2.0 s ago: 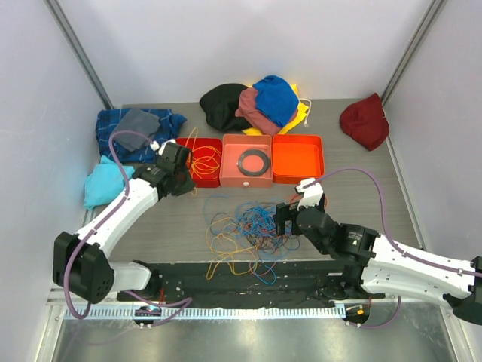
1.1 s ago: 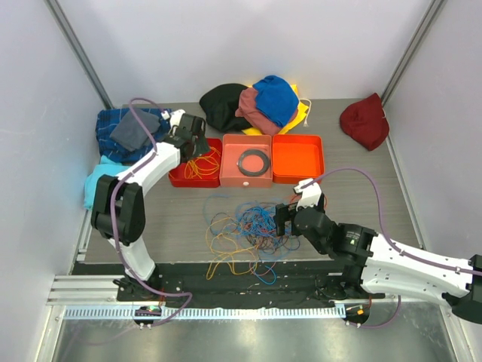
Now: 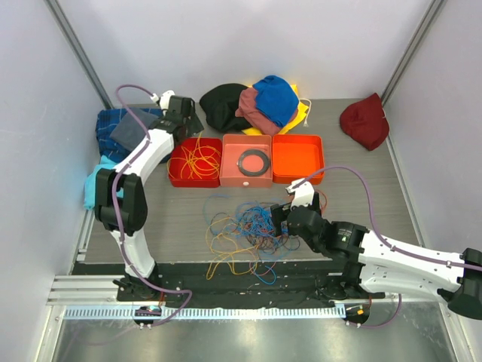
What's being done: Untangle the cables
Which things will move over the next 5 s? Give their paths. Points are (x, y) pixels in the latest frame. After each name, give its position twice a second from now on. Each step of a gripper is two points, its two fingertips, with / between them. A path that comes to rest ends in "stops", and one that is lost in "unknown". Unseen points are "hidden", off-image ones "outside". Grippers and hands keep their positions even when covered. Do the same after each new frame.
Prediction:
robot's left gripper: (178, 138)/(197, 127) (197, 132)/(197, 132) (187, 156)/(187, 156) (177, 139)/(182, 136) (165, 154)/(182, 144) (195, 184)/(213, 179) (195, 208)/(217, 199) (201, 212)/(222, 204) stops
robot's right gripper: (273, 218)/(299, 209) (273, 218)/(300, 209) (273, 218)/(299, 209) (273, 216)/(299, 208) (272, 216)/(299, 208) (270, 211)/(297, 203) (269, 207)/(295, 204) (267, 208)/(287, 207) (261, 213)/(272, 211) (260, 218)/(269, 216) (265, 218)/(265, 218)

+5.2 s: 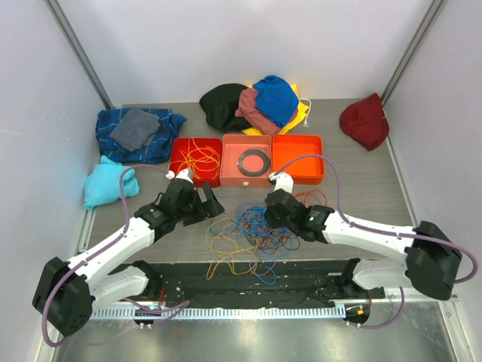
thin light blue cable: (251, 216) (253, 213) (253, 213) (253, 213) (257, 210) (275, 186) (315, 149) (336, 123) (346, 101) (340, 98) (311, 152)
robot's left gripper: (202, 216)/(223, 208) (201, 214)/(221, 206) (198, 215)/(219, 207) (197, 216)/(217, 209) (197, 217)/(217, 210) (196, 216)/(216, 209) (197, 216)/(217, 209) (207, 208)/(226, 200) (227, 200)/(245, 197) (213, 207)/(232, 204) (213, 214)/(231, 210)
robot's right gripper: (267, 215)/(267, 215) (283, 161)/(283, 161) (250, 192)/(274, 185) (249, 205)/(267, 199) (263, 194)/(263, 194) (299, 124)/(299, 124) (341, 87)/(341, 87) (356, 50)/(356, 50) (376, 2)/(376, 2) outside (318, 102)/(318, 101)

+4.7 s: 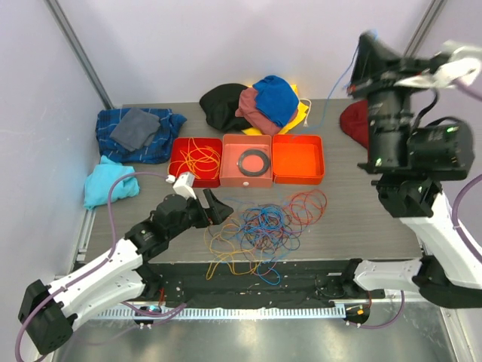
thin light blue cable: (331, 102) (296, 188) (300, 210) (305, 224) (309, 229) (310, 226) (319, 178) (325, 111) (326, 88) (327, 96) (320, 107)
robot's left gripper: (213, 211)/(231, 208) (211, 215)/(229, 211) (211, 219)/(230, 214) (211, 222)/(230, 217) (211, 222)/(230, 217) (211, 222)/(230, 217) (211, 222)/(230, 217) (215, 216)/(234, 212) (262, 195)/(280, 205) (286, 179)/(304, 193) (290, 170)/(290, 170)
robot's right gripper: (365, 32)/(366, 32) (301, 145)/(302, 145) (290, 195)/(293, 195) (292, 207)/(300, 208) (294, 215)/(305, 216) (303, 216)/(303, 216) (328, 124)/(328, 124) (352, 61)/(352, 61) (370, 35)/(370, 35) (347, 57)/(347, 57) (359, 78)/(359, 78)

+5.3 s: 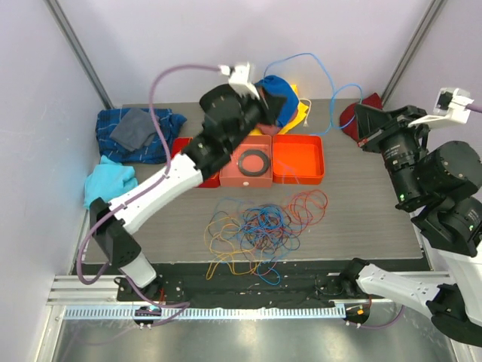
thin light blue cable: (311, 109) (306, 118) (310, 123) (313, 131) (310, 141) (300, 148) (294, 155) (289, 158) (297, 158) (305, 157) (299, 160)
robot's left gripper: (286, 98)/(287, 99) (297, 80)/(297, 80) (302, 81)/(302, 81) (307, 99)/(307, 99) (299, 145)/(300, 145) (292, 148)/(292, 148) (283, 144)/(283, 144) (283, 139)/(283, 139) (314, 124)/(314, 124) (310, 142)/(310, 142) (280, 141)/(286, 141)
robot's right gripper: (355, 104)/(355, 104) (343, 116)/(343, 116) (343, 123)/(343, 123) (343, 128)/(343, 128) (341, 131)/(341, 131) (326, 136)/(326, 136) (323, 141)/(323, 141) (313, 134)/(332, 142) (341, 131)/(360, 143) (345, 139)/(365, 150) (343, 143)/(362, 153)

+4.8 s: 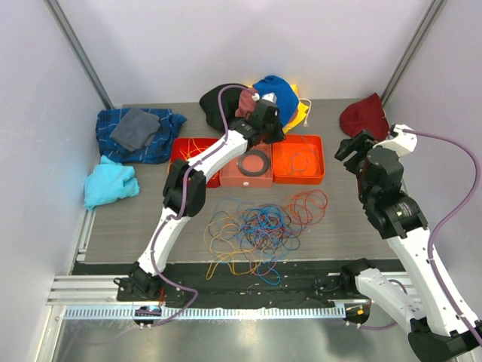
long blue cable: (264, 220) (264, 220) (264, 220) (264, 220) (264, 220) (264, 220) (265, 185) (309, 162) (300, 168) (292, 167) (297, 161)
robot's left gripper: (284, 138)/(286, 138) (273, 141)/(297, 145) (263, 118)/(289, 126) (211, 171)/(240, 175) (195, 197)/(223, 196) (196, 202)/(223, 200) (196, 202)/(223, 200) (202, 198)/(229, 196) (226, 182)/(247, 186) (242, 186)/(261, 195) (257, 180)/(274, 191)
robot's right gripper: (344, 141)/(363, 152) (340, 145)/(360, 156) (337, 151)/(356, 161) (302, 175)/(318, 178) (270, 212)/(285, 209) (267, 223)/(277, 221) (274, 167)/(274, 167) (320, 122)/(320, 122) (307, 143)/(308, 143) (303, 139)/(303, 139) (307, 133)/(307, 133)

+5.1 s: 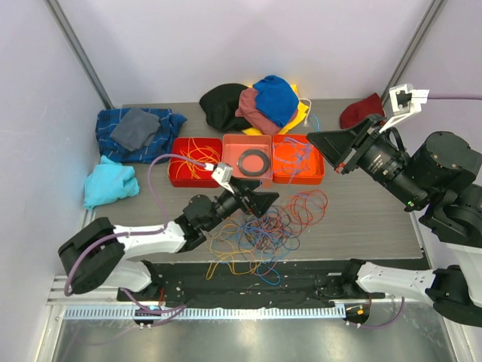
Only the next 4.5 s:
long blue cable: (298, 160) (296, 158) (300, 155) (315, 146) (329, 143) (318, 160) (285, 202) (271, 226) stops
robot's left gripper: (261, 181)/(278, 193) (276, 186)/(276, 186) (249, 193)/(249, 193) (233, 202)/(234, 202) (221, 216)/(221, 216) (227, 195)/(237, 197) (219, 171)/(238, 177) (225, 177)/(245, 183) (224, 186)/(244, 190) (223, 188)/(243, 192)
robot's right gripper: (306, 133)/(306, 133) (306, 133)/(306, 133) (313, 131)/(313, 131) (334, 121)/(334, 121) (379, 101)/(379, 101) (325, 131)/(326, 131) (293, 176)/(300, 174) (291, 188)/(299, 187) (287, 219)/(298, 218) (292, 221)/(300, 220)

